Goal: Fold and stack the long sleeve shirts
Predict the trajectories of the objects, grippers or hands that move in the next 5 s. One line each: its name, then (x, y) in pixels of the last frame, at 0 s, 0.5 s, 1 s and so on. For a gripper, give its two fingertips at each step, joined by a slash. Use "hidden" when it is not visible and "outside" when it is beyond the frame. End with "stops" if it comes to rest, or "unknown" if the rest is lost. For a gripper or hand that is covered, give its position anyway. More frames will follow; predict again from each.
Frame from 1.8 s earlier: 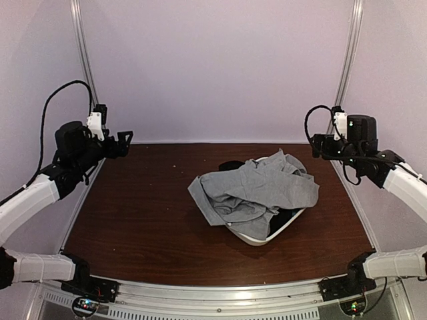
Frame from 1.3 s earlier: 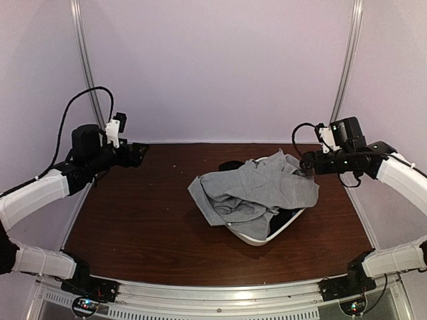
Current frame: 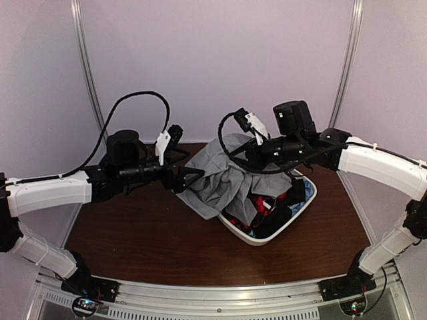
grey long sleeve shirt: (231, 178) (225, 175) (209, 145) (185, 118) (170, 130) (155, 143) (155, 149) (153, 154) (157, 150) (214, 184) (241, 202)
white laundry basket with clothes: (262, 201) (262, 201) (262, 201) (262, 201) (263, 199) (263, 198) (288, 170) (303, 154) (306, 151) stops
robot's left gripper: (190, 155)/(204, 173) (205, 155)/(209, 164) (183, 129)/(184, 130) (132, 81)/(134, 81) (115, 100)/(117, 100) (136, 121)/(137, 121) (139, 128)/(141, 129) (137, 134)/(139, 134) (140, 132)/(142, 133) (207, 139)/(217, 143) (191, 157)/(210, 169)
robot's right gripper: (229, 157)/(230, 157) (215, 153)/(216, 151) (228, 138)/(245, 130) (255, 147)/(278, 140) (248, 190)/(271, 179) (281, 199)/(304, 196) (296, 168)/(317, 175) (310, 150)/(328, 157) (317, 146)/(339, 151) (297, 143)/(321, 145) (267, 177)/(290, 170)

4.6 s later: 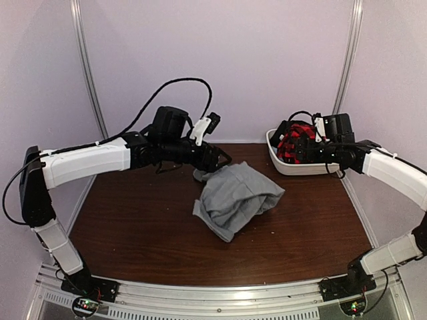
grey long sleeve shirt: (236, 197) (243, 204) (244, 205) (245, 203) (258, 187) (267, 173) (250, 163) (256, 176) (258, 177) (259, 180) (242, 186)
robot's left gripper: (215, 152)/(230, 159) (192, 176)/(209, 187) (213, 214)/(223, 220) (221, 229)/(222, 229) (209, 212)/(209, 212) (208, 176)/(214, 182) (227, 177)/(235, 190) (230, 177)/(240, 190) (249, 177)/(263, 190) (262, 187)/(262, 188) (207, 145)/(207, 146)
robot's right gripper: (294, 148)/(318, 149) (261, 187)/(283, 180) (243, 190)/(258, 187) (253, 187)/(253, 187) (270, 136)/(270, 136) (269, 119)/(269, 119) (259, 95)/(259, 95) (256, 127)/(256, 127) (256, 126)/(256, 126) (256, 130)/(256, 130) (273, 133)/(273, 133)

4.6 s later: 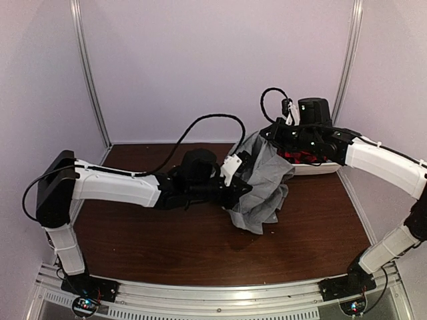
grey long sleeve shirt: (259, 181) (235, 187) (218, 192) (214, 197) (213, 207) (213, 209) (213, 209) (213, 208) (213, 203) (228, 194) (227, 200)
robot's left gripper: (250, 187)/(250, 188) (183, 128)/(183, 128) (192, 111)/(192, 111) (167, 135)/(167, 135) (164, 171)/(164, 171) (166, 173)/(166, 174) (164, 172)/(164, 172) (162, 170)/(162, 170) (150, 164)/(150, 164) (168, 165)/(169, 165) (164, 176)/(175, 181)
robot's right gripper: (262, 132)/(262, 132) (274, 137)/(275, 137) (268, 141)/(285, 146) (269, 179)/(288, 181) (257, 174)/(273, 176) (260, 179)/(269, 180) (262, 179)/(269, 180) (264, 182)/(264, 182) (284, 152)/(284, 152) (311, 131)/(311, 131) (316, 150)/(316, 150)

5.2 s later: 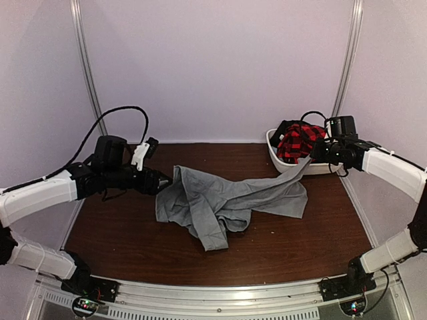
grey long sleeve shirt: (227, 201) (227, 201) (227, 201) (229, 166) (218, 133) (199, 115) (184, 124) (197, 172) (201, 198) (197, 204) (198, 207)
robot's left gripper: (159, 177)/(172, 182) (173, 193)/(186, 197) (189, 184)/(195, 185) (172, 131)/(173, 131) (141, 55)/(141, 55) (108, 33)/(108, 33) (21, 20)/(21, 20) (89, 40)/(89, 40) (149, 143)/(149, 143) (150, 151)/(150, 151) (138, 154)/(149, 152)
robot's right gripper: (314, 150)/(314, 150) (311, 150)/(311, 150) (310, 149)/(310, 149) (320, 118)/(320, 118) (346, 51)/(346, 51) (351, 47)/(351, 47) (383, 40)/(383, 40) (353, 75)/(353, 75) (294, 144)/(294, 144) (272, 142)/(272, 142) (264, 136)/(272, 139)

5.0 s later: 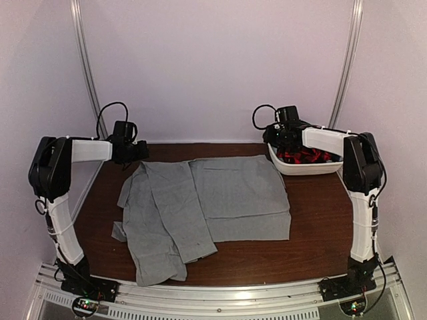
robot's left gripper: (137, 154)/(149, 151) (134, 151)/(149, 145) (146, 194)/(162, 192) (148, 207)/(164, 205) (183, 213)/(197, 225) (202, 237)/(214, 254) (205, 246)/(210, 253) (207, 243)/(208, 243) (185, 182)/(186, 182) (163, 136)/(164, 136) (168, 157)/(178, 162)
robot's right gripper: (264, 136)/(273, 138) (253, 147)/(270, 147) (254, 209)/(269, 206) (261, 211)/(276, 209) (266, 208)/(281, 205) stops

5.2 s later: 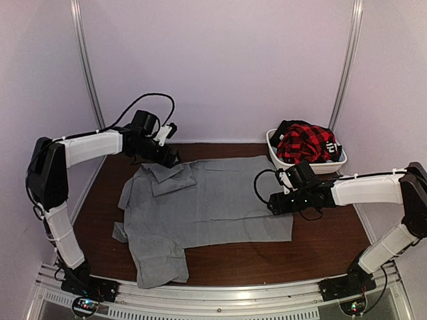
grey long sleeve shirt: (199, 208) (199, 208) (199, 208) (199, 208) (199, 208) (199, 206) (200, 203) (201, 203) (202, 202) (201, 201) (200, 199)
robot's left gripper: (165, 156)/(181, 162) (147, 196)/(164, 200) (132, 237)/(151, 238) (124, 250)/(140, 249) (138, 247)/(145, 247) (144, 222)/(144, 222) (139, 214)/(139, 214) (149, 203)/(149, 203) (153, 193)/(154, 193) (154, 192)/(154, 193) (152, 188)/(152, 188)
robot's right gripper: (268, 206)/(284, 204) (266, 205)/(282, 203) (264, 208)/(279, 206) (263, 209)/(279, 206) (262, 211)/(278, 208) (267, 211)/(283, 208) (272, 221)/(288, 218) (251, 241)/(266, 230) (241, 245)/(256, 231) (242, 247)/(256, 232) (244, 242)/(258, 228)

